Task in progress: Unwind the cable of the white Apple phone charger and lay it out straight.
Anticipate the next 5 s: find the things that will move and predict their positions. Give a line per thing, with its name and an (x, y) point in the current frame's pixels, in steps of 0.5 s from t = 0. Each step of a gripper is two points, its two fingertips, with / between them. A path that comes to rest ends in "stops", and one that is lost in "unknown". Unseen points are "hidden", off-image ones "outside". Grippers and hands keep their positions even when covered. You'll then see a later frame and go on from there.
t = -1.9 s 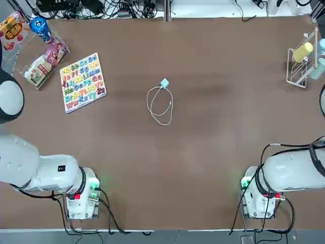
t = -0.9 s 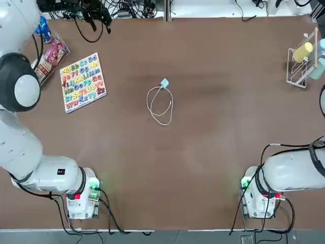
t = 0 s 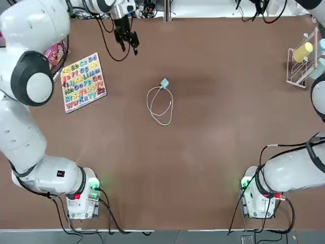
left gripper: (124, 51)/(136, 55) (138, 68)/(148, 71) (146, 83)/(154, 86) (146, 87)/(153, 89) (147, 91)/(153, 93) (148, 94)/(152, 96) (150, 96)/(152, 97) (151, 96)/(152, 97) (150, 95)/(152, 95) (149, 94)/(151, 94) (145, 92)/(146, 91)
right gripper: (236, 9)/(253, 20) (224, 15)/(239, 28) (221, 18)/(235, 31) (220, 19)/(234, 32) (219, 20)/(233, 33) (217, 21)/(231, 34) (210, 25)/(222, 38) (197, 36)/(208, 49) (190, 41)/(200, 54) (188, 42)/(198, 55) (187, 42)/(197, 55)

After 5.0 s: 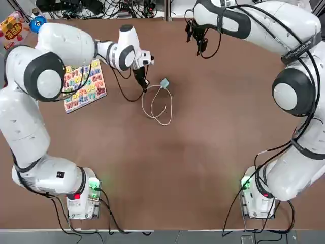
white phone charger with cable: (158, 102) (156, 102) (153, 102) (151, 103) (150, 108) (150, 116) (152, 123) (155, 127) (158, 131) (160, 130) (161, 132)
left gripper: (145, 92)/(146, 91) (141, 92)/(143, 91) (138, 92)/(140, 91) (136, 93)/(138, 93) (136, 105)/(139, 104) (138, 124)/(142, 123) (144, 140)/(148, 140) (151, 152)/(155, 152) (154, 160)/(158, 162) (159, 159)/(163, 161) (161, 161)/(165, 163)
right gripper: (187, 42)/(197, 55) (182, 52)/(191, 64) (176, 62)/(186, 74) (171, 69)/(181, 80) (168, 68)/(179, 80) (167, 69)/(177, 80) (164, 72)/(174, 82) (160, 77)/(169, 86) (158, 81)/(167, 89) (160, 81)/(169, 88) (161, 82)/(169, 88)

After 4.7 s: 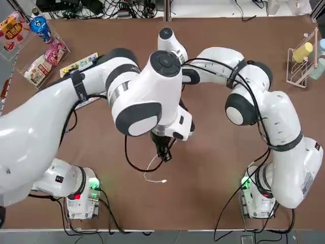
white phone charger with cable: (161, 130) (162, 134) (162, 134) (162, 133) (163, 129) (164, 124) (165, 119) (165, 115) (163, 113) (163, 110) (165, 110)
left gripper: (160, 158)/(164, 159) (162, 164)/(166, 165) (162, 164)/(166, 166) (162, 163)/(166, 165) (161, 162)/(165, 163) (159, 154)/(163, 155) (158, 147)/(162, 147) (156, 144)/(160, 144) (154, 138)/(158, 137) (154, 134)/(157, 133) (152, 129)/(157, 132)
right gripper: (160, 81)/(169, 88) (162, 83)/(168, 88) (163, 84)/(168, 88) (163, 83)/(169, 87) (166, 75)/(171, 78) (169, 66)/(175, 68) (172, 59)/(178, 60) (175, 54)/(181, 55) (174, 55)/(180, 56) stops

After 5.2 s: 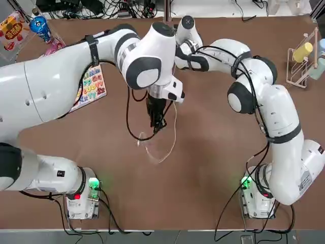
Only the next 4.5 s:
left gripper: (151, 127)/(157, 132) (148, 114)/(159, 129) (136, 82)/(151, 95) (114, 49)/(131, 58) (89, 31)/(106, 34) (70, 26)/(88, 27) (57, 17)/(75, 17) (49, 8)/(66, 7) outside outside
right gripper: (172, 53)/(181, 56) (172, 43)/(183, 48) (178, 37)/(189, 43) (192, 37)/(204, 38) (213, 29)/(226, 24) (235, 23)/(250, 20) (250, 23)/(268, 23) (256, 15)/(274, 15) (257, 7)/(277, 7) (259, 4)/(279, 4)

